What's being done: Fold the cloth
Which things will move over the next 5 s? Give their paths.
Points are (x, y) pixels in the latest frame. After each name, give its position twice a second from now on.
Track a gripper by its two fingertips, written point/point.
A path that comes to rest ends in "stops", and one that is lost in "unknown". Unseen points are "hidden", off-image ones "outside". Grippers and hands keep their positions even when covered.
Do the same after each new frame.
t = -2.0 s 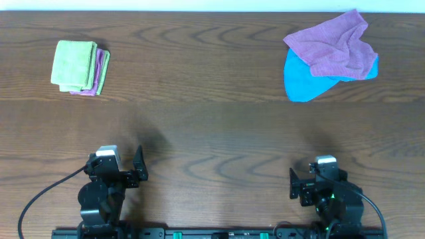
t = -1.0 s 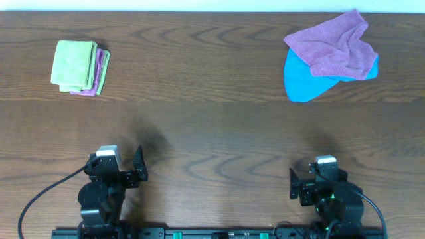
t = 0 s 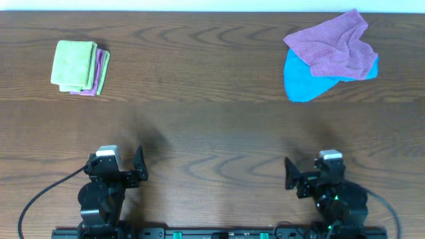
purple cloth: (333, 47) (333, 47) (333, 47) (333, 47) (333, 47) (333, 47) (333, 47) (331, 46) (304, 45) (213, 79) (199, 128)
robot's right gripper: (286, 159)/(317, 155) (292, 132)/(313, 135) (288, 85)/(310, 95) (309, 54)/(335, 66) (314, 65)/(335, 75) (328, 73)/(332, 75) (328, 71)/(336, 75) (329, 70)/(329, 70) (295, 50)/(295, 50) (192, 62)/(192, 62) (241, 71)/(264, 76)

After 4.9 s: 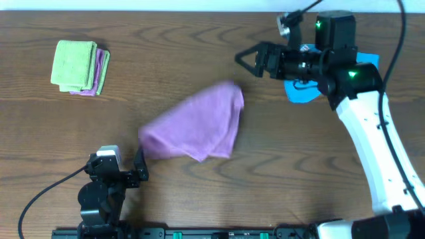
purple cloth: (198, 125) (203, 136) stops
robot's left gripper: (111, 147)/(143, 148) (111, 147)/(143, 148) (111, 147)/(143, 148) (125, 148)/(153, 150) (154, 155)/(171, 157) (166, 144)/(193, 150) (196, 157)/(210, 166) (211, 163)/(217, 168) (208, 166)/(213, 169) (207, 165)/(208, 165) (194, 118)/(194, 118)
robot's right gripper: (238, 60)/(258, 65) (221, 122)/(251, 118) (247, 151)/(277, 147) (257, 189)/(287, 184) (255, 184)/(284, 179) (262, 165)/(292, 165) (275, 161)/(306, 162) (276, 164)/(307, 164) stops

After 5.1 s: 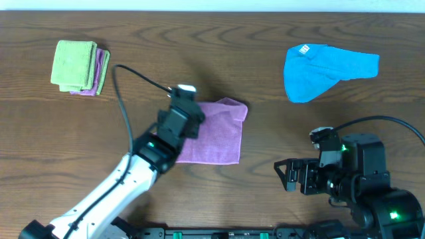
purple cloth: (201, 133) (191, 123) stops
robot's left gripper: (186, 109)/(187, 109) (140, 90)/(168, 85) (149, 137)/(177, 133) (154, 149)/(172, 144) (154, 152)/(172, 147) stops
robot's right gripper: (276, 165)/(307, 163) (275, 161)/(307, 159) (261, 133)/(281, 129) (208, 116)/(225, 110) (195, 119)/(208, 115) (196, 118)/(211, 111) (201, 123)/(214, 116) (201, 122)/(211, 116) (202, 112)/(204, 111) (203, 117)/(210, 113) (208, 116)/(208, 116)

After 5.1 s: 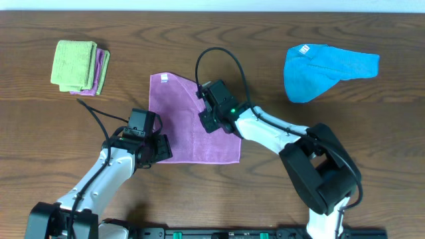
purple cloth: (191, 123) (194, 120) (195, 118) (195, 118) (195, 118) (195, 118) (196, 124) (198, 139) (194, 146) (192, 134) (189, 125)
robot's left gripper: (153, 152)/(171, 147) (152, 156)/(170, 151) (152, 156)/(170, 151) (152, 153)/(170, 148) (153, 151)/(170, 146) (157, 153)/(166, 151) (164, 160)/(164, 160) (162, 177)/(163, 176) (152, 162)/(153, 161) (148, 135)/(149, 135) (144, 113)/(144, 113)
robot's right gripper: (208, 114)/(208, 114) (240, 79)/(266, 78) (259, 96)/(259, 96) (236, 144)/(245, 144) (229, 163)/(240, 164) (229, 160)/(234, 160) (239, 168)/(239, 168) (249, 177)/(249, 177) (235, 155)/(235, 155) (229, 123)/(229, 123) (228, 107)/(228, 107)

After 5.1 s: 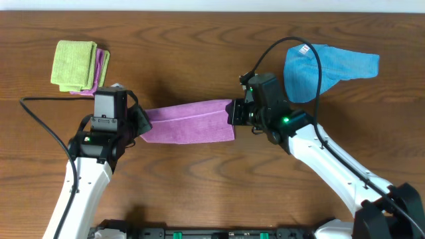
purple cloth: (189, 123) (189, 122) (189, 119) (188, 116) (188, 120) (190, 123) (194, 123) (198, 123) (199, 124) stops
robot's left gripper: (142, 116)/(142, 116) (141, 115)/(141, 115) (137, 114)/(138, 113) (138, 100)/(138, 100) (137, 122)/(137, 121) (140, 127)/(141, 127) (132, 125)/(153, 117) (138, 118)/(149, 115) (158, 117)/(159, 117) (163, 130)/(164, 130) (164, 130)/(164, 130)
robot's right gripper: (227, 108)/(227, 108) (238, 106)/(238, 106) (233, 102)/(233, 102) (225, 90)/(225, 90) (227, 116)/(227, 116) (228, 127)/(228, 127) (223, 133)/(238, 134) (230, 114)/(249, 116) (241, 115)/(241, 115) (238, 119)/(238, 119) (234, 126)/(234, 126)

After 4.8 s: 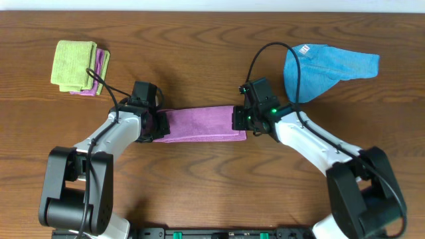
purple cloth: (199, 124) (200, 131) (202, 137) (202, 138) (202, 138) (202, 138) (210, 139) (250, 135) (238, 140) stops
robot's left gripper: (163, 130)/(164, 130) (165, 135)/(165, 135) (165, 140)/(166, 139) (165, 140)/(166, 139) (165, 139)/(166, 139) (165, 139)/(166, 139) (160, 132)/(160, 131) (140, 127)/(141, 126) (135, 140)/(136, 140) (135, 141)/(136, 141) (131, 141)/(139, 140)
robot's right gripper: (236, 119)/(236, 119) (236, 135)/(236, 135) (235, 147)/(244, 147) (252, 128)/(275, 130) (241, 146)/(257, 151) (232, 143)/(241, 146) (251, 144)/(251, 144) (275, 123)/(275, 123) (236, 138)/(236, 138) (224, 146)/(224, 146) (210, 154)/(211, 154)

